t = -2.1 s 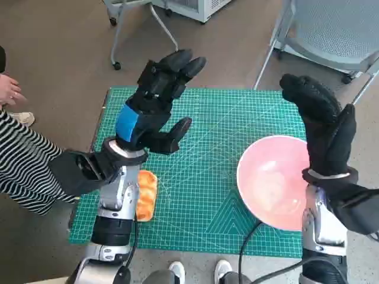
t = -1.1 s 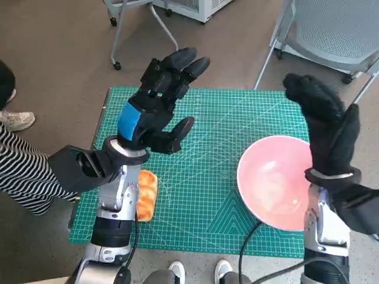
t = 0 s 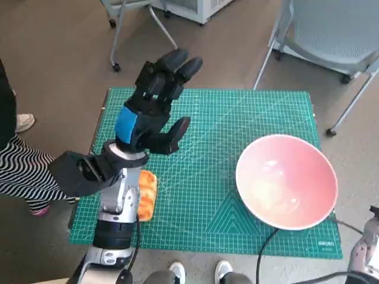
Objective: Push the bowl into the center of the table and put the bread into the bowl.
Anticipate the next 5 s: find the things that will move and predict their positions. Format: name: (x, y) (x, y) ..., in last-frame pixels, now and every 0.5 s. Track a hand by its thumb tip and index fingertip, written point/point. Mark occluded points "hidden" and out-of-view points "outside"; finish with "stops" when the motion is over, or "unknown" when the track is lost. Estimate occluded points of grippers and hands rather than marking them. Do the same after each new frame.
pink bowl: (287, 183) (287, 183) (277, 176) (266, 169) (253, 162) (237, 155) (221, 148) (214, 145) stops
left robot hand: (188, 119)/(200, 60) (187, 118)/(199, 59) (183, 118)/(195, 60) (180, 118)/(191, 60) (177, 119)/(187, 61) (175, 121)/(183, 63) (174, 123)/(180, 65) (173, 125)/(178, 68) (175, 126)/(179, 70) (178, 126)/(182, 69) (178, 124)/(185, 65)
right robot hand: outside (378, 154)/(375, 144) (363, 147)/(351, 137) (346, 139)/(325, 129) (331, 130)/(303, 120) (317, 118)/(288, 109) (303, 107)/(274, 99) (300, 100)/(271, 92) (313, 99)/(277, 87) (330, 101)/(283, 81) (341, 108)/(280, 80)

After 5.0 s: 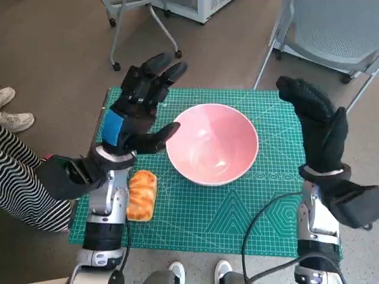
long ridged bread: (141, 196) (141, 196) (141, 196) (141, 196) (141, 196) (141, 196) (141, 196) (140, 196) (139, 197) (138, 194) (157, 174)
left robot hand: (178, 124)/(185, 64) (158, 128)/(169, 69) (133, 150)/(159, 106) (118, 172)/(161, 152) (116, 186)/(161, 173) (118, 195)/(163, 186) (123, 201)/(166, 195) (124, 202)/(161, 199) (125, 203)/(157, 202) (122, 201)/(153, 201) (139, 180)/(173, 180)
right robot hand: (342, 109)/(280, 80) (340, 113)/(277, 84) (342, 117)/(280, 87) (343, 118)/(282, 89) (344, 120)/(283, 91) (345, 124)/(284, 95) (345, 127)/(285, 97) (344, 129)/(285, 99) stops

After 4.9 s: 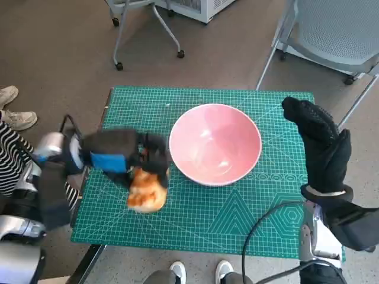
long ridged bread: (149, 179) (188, 153) (218, 141) (230, 139) (226, 135) (208, 151) (201, 156) (219, 137) (212, 146) (205, 152) (203, 153)
left robot hand: (131, 186)/(165, 185) (167, 159)/(204, 161) (202, 150)/(239, 145) (216, 151)/(251, 142) (216, 148)/(250, 133) (214, 141)/(254, 113) (193, 124)/(235, 86) (145, 114)/(182, 69) (113, 126)/(143, 79) (108, 144)/(137, 101) (106, 155)/(135, 114)
right robot hand: (346, 131)/(286, 101) (342, 131)/(284, 101) (345, 131)/(285, 101) (350, 133)/(289, 102) (352, 134)/(292, 102) (354, 134)/(294, 102) (348, 135)/(290, 104) (346, 135)/(288, 104) (342, 134)/(284, 104) (343, 131)/(284, 101) (350, 133)/(288, 103)

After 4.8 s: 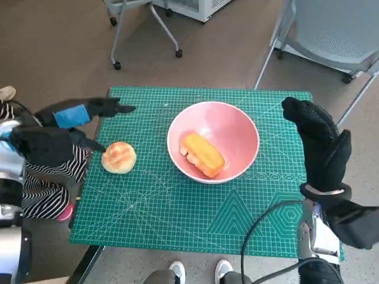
round bread bun: (119, 157) (119, 157) (119, 157) (119, 157) (120, 153) (127, 127) (148, 102) (213, 113) (217, 122) (220, 131) (224, 140)
left robot hand: (105, 150)/(135, 108) (107, 163)/(136, 123) (110, 166)/(140, 132) (113, 169)/(145, 141) (117, 166)/(144, 144) (125, 144)/(150, 122) (146, 121)/(172, 98) (204, 129)/(239, 112) (209, 134)/(244, 107) (214, 139)/(249, 103) (219, 144)/(254, 98)
right robot hand: (346, 131)/(285, 101) (354, 136)/(291, 105) (355, 137)/(292, 105) (357, 137)/(293, 106) (357, 140)/(293, 109) (354, 137)/(291, 107) (344, 131)/(283, 104) (339, 129)/(278, 102) (341, 131)/(281, 103) (343, 133)/(283, 103) (345, 134)/(285, 104)

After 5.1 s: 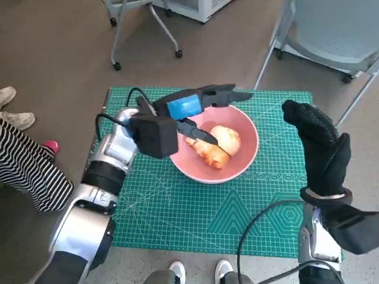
left robot hand: (217, 143)/(252, 95) (207, 117)/(225, 57) (169, 102)/(187, 44) (165, 103)/(184, 44) (162, 104)/(182, 45) (162, 107)/(183, 48) (165, 108)/(184, 46) (167, 107)/(183, 45) (172, 108)/(188, 45) stops
right robot hand: (345, 134)/(285, 104) (351, 128)/(287, 96) (345, 114)/(278, 80) (341, 105)/(276, 72) (337, 98)/(274, 66) (333, 97)/(271, 66) (331, 92)/(271, 64) (334, 86)/(274, 60) (337, 85)/(274, 57) (341, 82)/(275, 54) (347, 76)/(277, 49)

